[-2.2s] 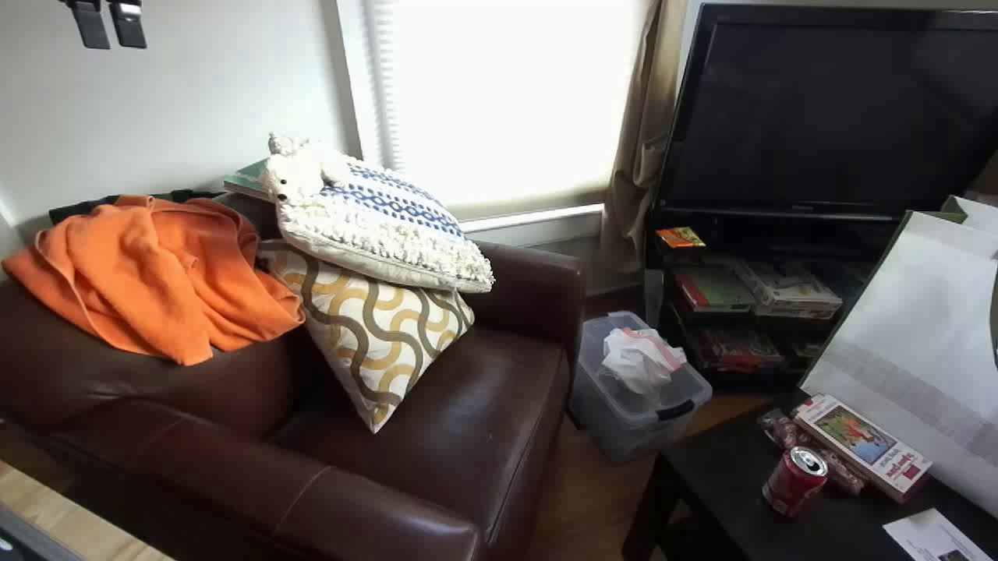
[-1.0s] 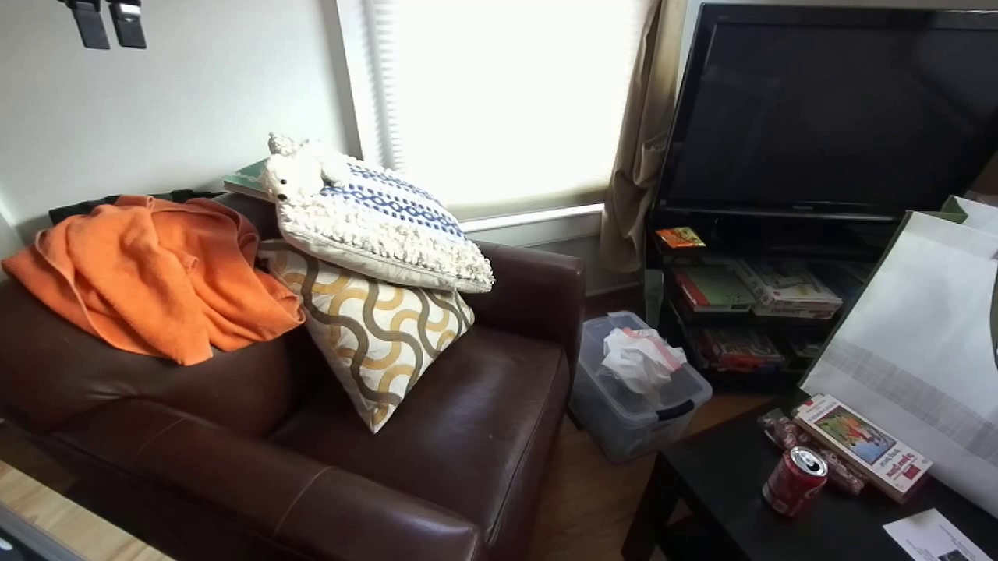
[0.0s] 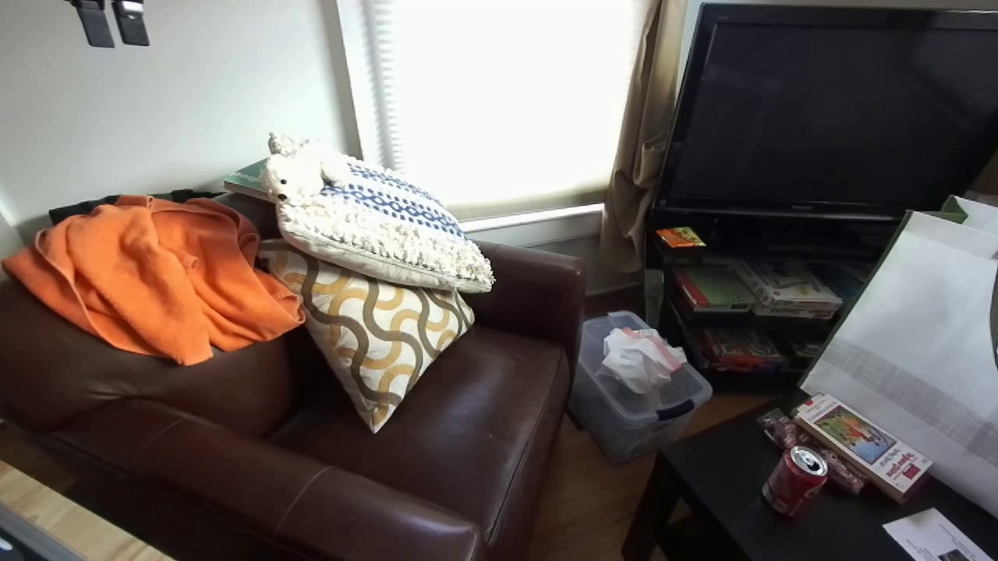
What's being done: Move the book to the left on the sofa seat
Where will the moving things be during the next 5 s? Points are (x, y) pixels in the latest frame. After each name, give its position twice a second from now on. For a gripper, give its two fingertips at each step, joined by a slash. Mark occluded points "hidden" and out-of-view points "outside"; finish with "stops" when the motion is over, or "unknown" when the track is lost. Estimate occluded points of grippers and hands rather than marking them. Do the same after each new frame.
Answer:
gripper: (141, 46)/(108, 49) (237, 12)/(189, 28) (270, 29)/(218, 41) (272, 31)/(219, 43) (261, 84)/(209, 93) (251, 89)/(199, 98) (236, 120)/(181, 122) (220, 150)/(165, 154) (220, 143)/(167, 152) (237, 160)/(186, 172) (236, 159)/(190, 176)

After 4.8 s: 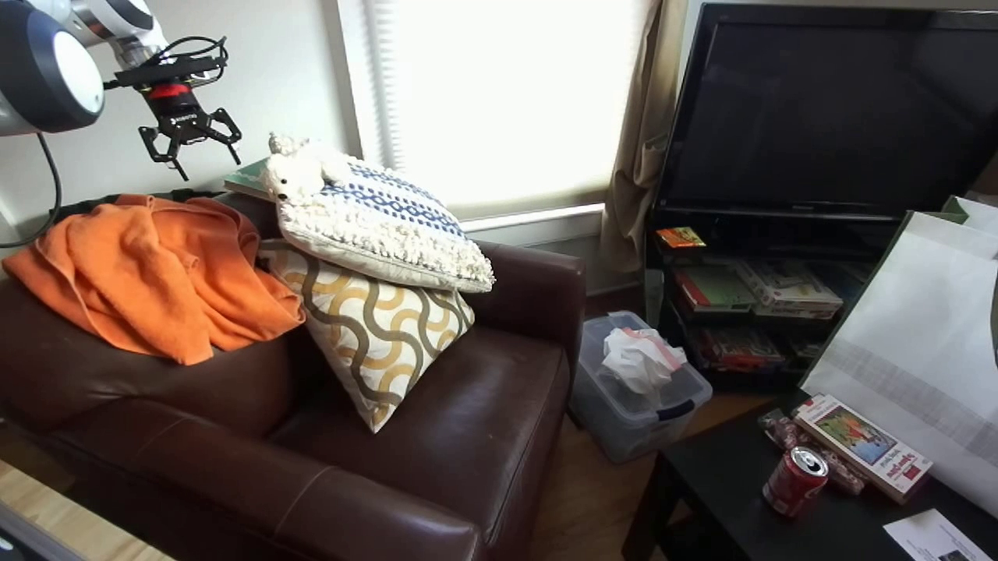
gripper: (239, 165)/(191, 180) (236, 158)/(190, 174) (247, 147)/(206, 169) (236, 132)/(201, 156) (239, 141)/(206, 165) (240, 141)/(207, 165) (238, 157)/(213, 185) (235, 149)/(214, 181) (231, 150)/(207, 180) (242, 157)/(220, 187) (243, 154)/(225, 186)

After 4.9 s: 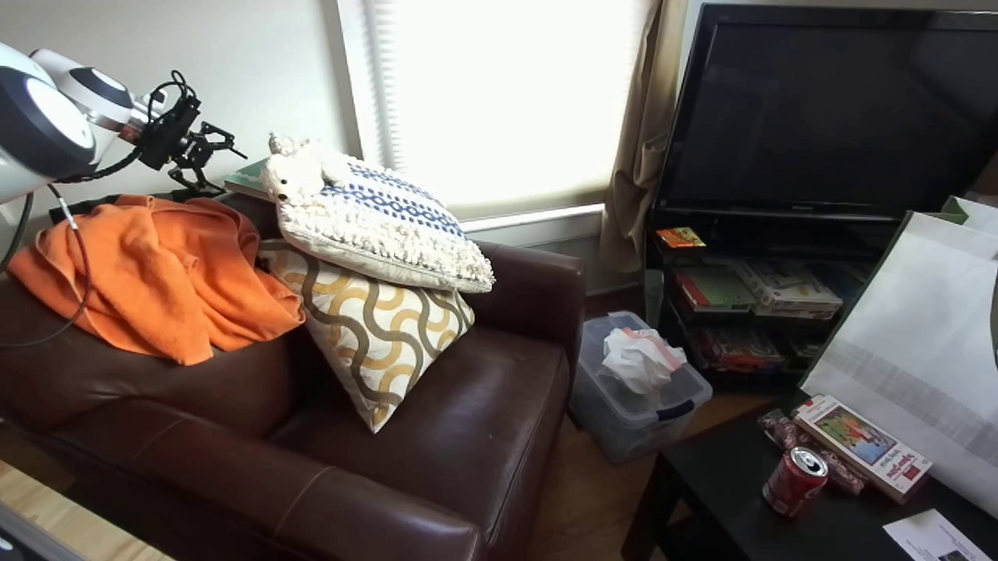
green book: (281, 182) (281, 182) (281, 182) (281, 182) (281, 182) (288, 179) (289, 173) (278, 156) (264, 128) (243, 96) (214, 90)
white plush toy: (301, 170) (301, 170) (301, 170) (301, 170) (301, 170) (304, 167) (307, 165) (315, 167) (325, 172) (367, 218) (463, 335)
gripper: (244, 158)/(225, 189) (243, 160)/(223, 190) (243, 162)/(224, 192) (246, 165)/(227, 195) (250, 177)/(239, 194) (259, 176)/(251, 189) (245, 151)/(240, 162) (217, 119)/(214, 130) (199, 94)/(197, 106) (167, 39)/(168, 52) (153, 21)/(155, 37)

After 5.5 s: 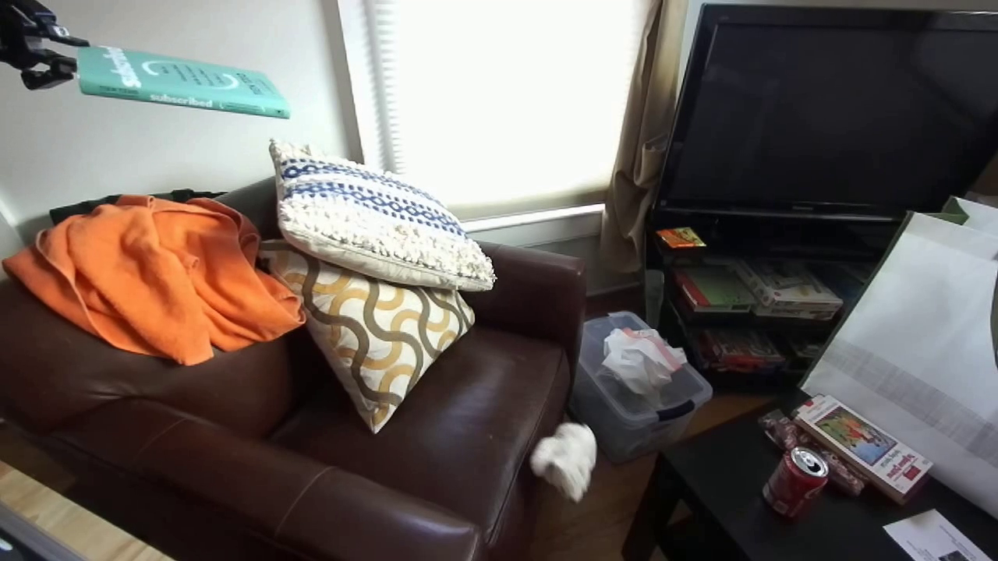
green book: (184, 83) (190, 74) (203, 69) (221, 78) (225, 100) (228, 122) (229, 129) (229, 131) (262, 154) (280, 243) (239, 392)
gripper: (81, 42)/(87, 61) (102, 46)/(109, 65) (94, 25)/(103, 45) (129, 48)/(136, 65) (144, 75)/(152, 90) (139, 84)/(146, 100) (139, 86)/(147, 101) (139, 86)/(147, 101) (173, 106)/(177, 119) (208, 186)/(210, 196) (197, 309)/(204, 316)

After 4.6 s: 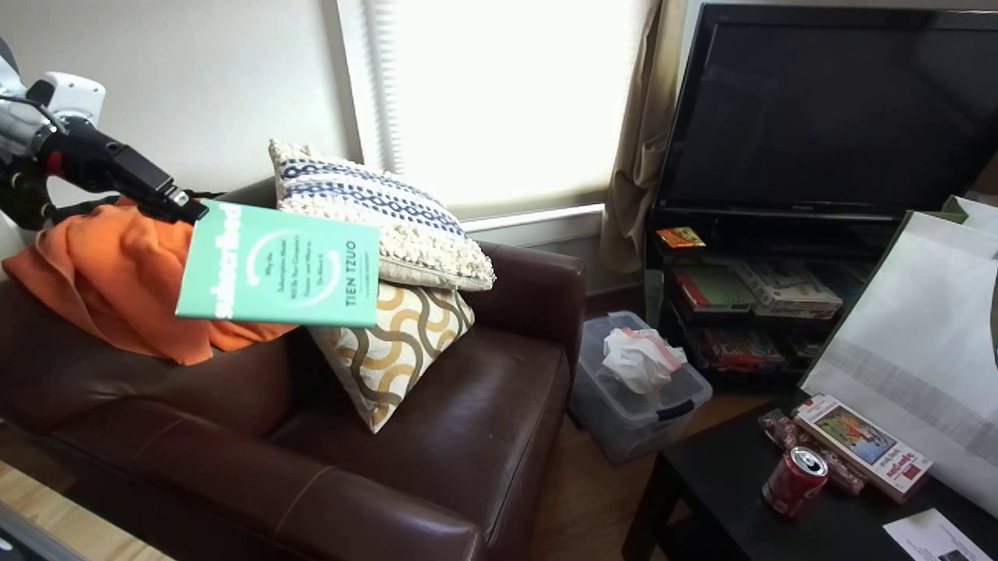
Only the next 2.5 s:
green book: (282, 265) (234, 410) (267, 371) (336, 329) (334, 352) (307, 382)
gripper: (206, 210)/(210, 219) (197, 310)/(203, 317) (227, 276)/(234, 283) (305, 247)/(308, 253) (312, 279)/(313, 282) (287, 313)/(285, 317)

